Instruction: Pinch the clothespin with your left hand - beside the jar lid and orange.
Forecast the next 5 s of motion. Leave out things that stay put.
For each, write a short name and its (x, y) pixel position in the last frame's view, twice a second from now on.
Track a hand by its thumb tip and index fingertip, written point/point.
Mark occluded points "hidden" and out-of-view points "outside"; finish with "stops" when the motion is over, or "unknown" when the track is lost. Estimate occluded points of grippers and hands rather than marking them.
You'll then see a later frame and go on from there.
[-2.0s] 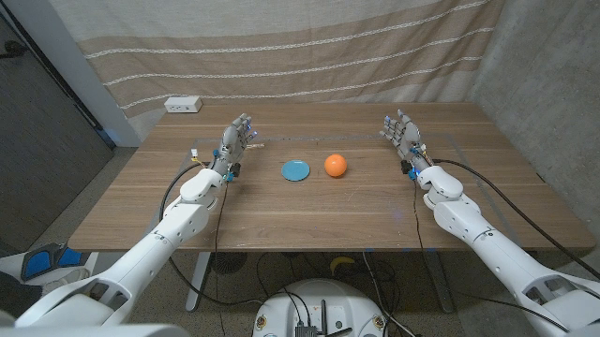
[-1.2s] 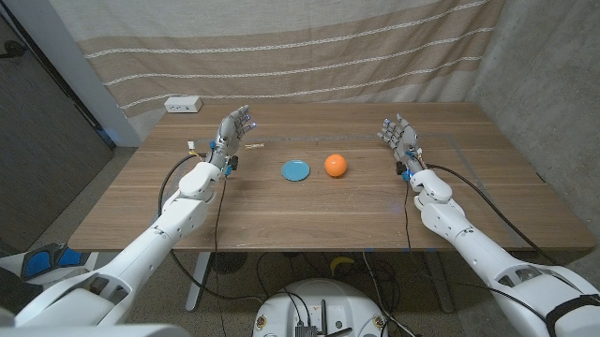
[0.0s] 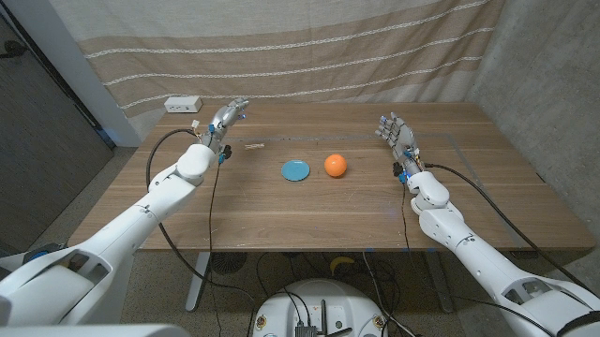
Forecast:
left robot hand: (247, 102)/(242, 99) (250, 100)/(246, 95) (254, 98)/(248, 91) (256, 99)/(250, 89) (257, 100)/(251, 89) (255, 103)/(249, 92) (254, 109)/(247, 96) (253, 114)/(247, 102) (252, 121)/(245, 107) (248, 127)/(243, 113) (247, 130)/(242, 117)

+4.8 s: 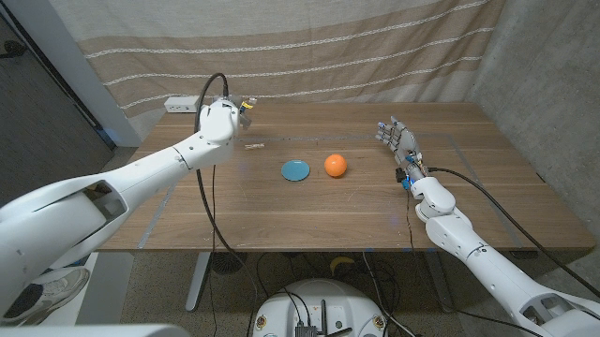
left robot hand: (247, 129)/(242, 116) (247, 132)/(243, 120) (248, 134)/(243, 123) (248, 136)/(244, 125) (247, 139)/(244, 128) (249, 142)/(246, 131) (252, 145)/(248, 134) (254, 147)/(250, 137) (255, 149)/(251, 139) stops

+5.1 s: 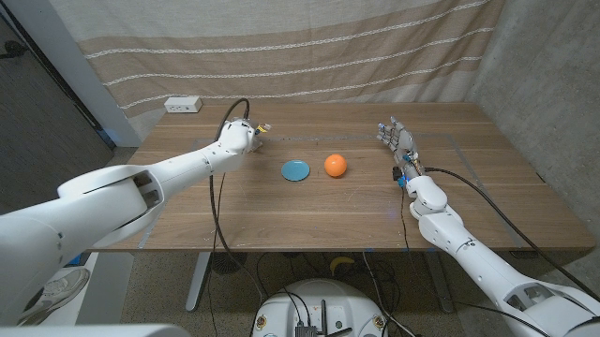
wooden clothespin: (254, 146) hidden hidden hidden hidden (254, 134) (256, 127) (258, 121) (260, 116) (263, 111) (267, 108)
left robot hand: (254, 150)/(252, 142) (252, 150)/(251, 144) (250, 150)/(250, 144) (248, 148)/(248, 143) (248, 145)/(247, 140) (251, 139)/(249, 135) (254, 131)/(251, 127) (257, 126)/(253, 122) (259, 121)/(256, 118) (261, 117)/(258, 113) (265, 115)/(262, 110)

